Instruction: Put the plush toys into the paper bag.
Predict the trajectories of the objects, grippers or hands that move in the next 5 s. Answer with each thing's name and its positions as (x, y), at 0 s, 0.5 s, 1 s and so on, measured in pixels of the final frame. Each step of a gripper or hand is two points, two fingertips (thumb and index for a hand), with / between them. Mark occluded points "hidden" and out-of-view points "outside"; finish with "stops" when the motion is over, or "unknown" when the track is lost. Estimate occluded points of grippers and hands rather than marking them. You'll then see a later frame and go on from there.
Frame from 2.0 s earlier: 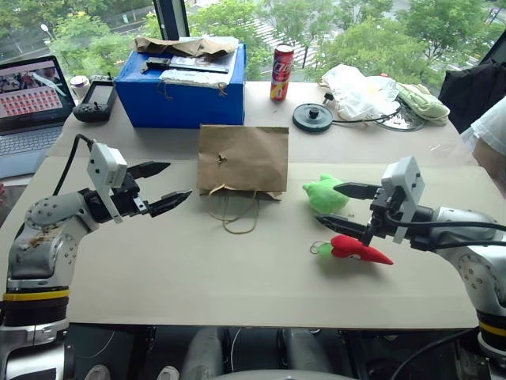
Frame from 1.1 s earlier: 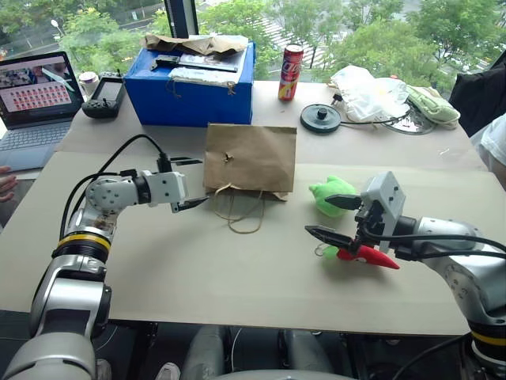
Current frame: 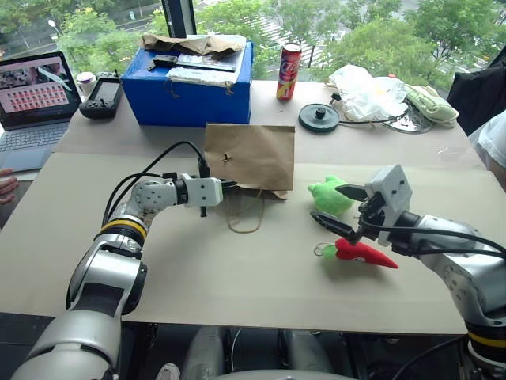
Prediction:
brown paper bag: (249, 160) (249, 162) (249, 167) (254, 170) (252, 169) (254, 164) (250, 161) (250, 161) (251, 161) stops
green plush toy: (332, 196) (330, 196) (327, 195) (327, 195) (326, 195) (328, 195) (326, 195) (327, 195) (329, 195) (293, 185) (264, 178)
left gripper: (237, 183)/(237, 184) (236, 166)/(236, 169) (238, 160)/(238, 163) (244, 156)/(244, 159) (243, 140)/(242, 143) (243, 143)/(242, 146) (241, 144)/(240, 146) (241, 143)/(240, 146) (241, 142)/(240, 145) (241, 134)/(241, 137) (243, 136)/(243, 139)
right gripper: (334, 188)/(309, 212) (318, 189)/(295, 212) (262, 197)/(248, 210) (255, 200)/(252, 205) (256, 204)/(253, 210) (282, 188)/(277, 196) (329, 180)/(312, 197) (323, 185)/(319, 199) (320, 188)/(319, 196) (303, 187)/(296, 195) (273, 178)/(268, 186)
human hand: (13, 171)/(17, 180) (11, 171)/(15, 180) (6, 175)/(11, 184) (6, 182)/(9, 188) outside outside outside outside outside outside outside

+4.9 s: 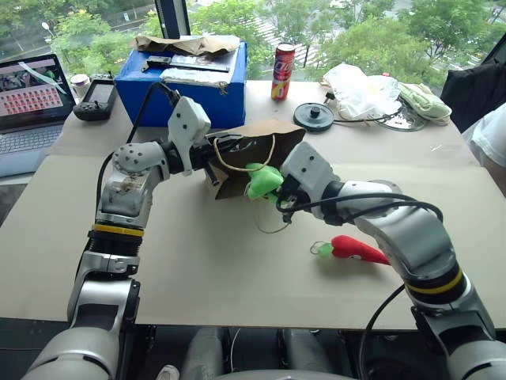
green plush toy: (266, 182) (259, 160) (262, 153) (253, 161) (253, 160) (253, 162) (254, 162) (254, 162) hidden hidden (254, 164)
red chili plush toy: (353, 249) (353, 249) (352, 249) (354, 250) (356, 250) (356, 250) (345, 232) (297, 174) (266, 172) (241, 169) (241, 174)
right gripper: (276, 184)/(271, 192) (259, 152)/(256, 162) (260, 137)/(259, 157) (289, 136)/(275, 154) (366, 222)/(354, 244) (378, 245)/(369, 264) (366, 237)/(362, 243) (314, 181)/(311, 187) (273, 176)/(269, 185) (243, 166)/(235, 186) (270, 176)/(262, 197)

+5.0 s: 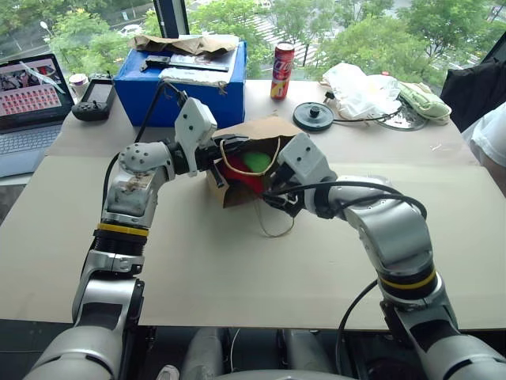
brown paper bag: (256, 161) (257, 161) (261, 157) (265, 153) (275, 152) (278, 160) (281, 168) (283, 174) stops
green plush toy: (254, 164) (255, 164) hidden hidden hidden hidden (283, 170) (286, 175) stops
red chili plush toy: (241, 174) (241, 174) (258, 163) (275, 151) (291, 144) (282, 153) (273, 162) (273, 166) stops
left gripper: (249, 138)/(248, 141) (250, 138)/(249, 141) (258, 128)/(258, 131) (266, 118)/(267, 121) (276, 113)/(278, 117) (270, 127)/(274, 132) (263, 140)/(270, 147) (255, 132)/(276, 152) (230, 150)/(250, 166) (227, 163)/(246, 179) (242, 176)/(260, 198)
right gripper: (270, 176)/(262, 197) (253, 204)/(246, 224) (275, 187)/(269, 200) (297, 170)/(293, 176) (312, 153)/(308, 157) (304, 156)/(300, 160) (296, 158)/(291, 162) (317, 145)/(291, 163) (323, 145)/(302, 166) (308, 180)/(300, 191) (285, 187)/(282, 190)

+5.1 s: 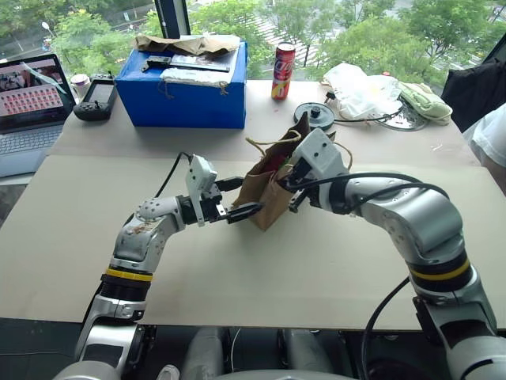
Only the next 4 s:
brown paper bag: (279, 173) (276, 171) (275, 169) (276, 167) (277, 168) (272, 176) (272, 197) (274, 228) (270, 232)
left gripper: (247, 180)/(264, 205) (250, 174)/(268, 199) (251, 171)/(266, 183) (256, 172)/(258, 176) (259, 175)/(261, 178) (243, 176)/(244, 178) (230, 183)/(232, 187) (234, 207)/(239, 215) (225, 207)/(234, 226)
right gripper: (279, 180)/(277, 183) (270, 177)/(268, 179) (269, 176)/(266, 179) (270, 173)/(268, 176) (275, 168)/(272, 170) (321, 168)/(320, 171) (344, 178)/(344, 181) (353, 186)/(353, 189) (353, 191)/(353, 194)

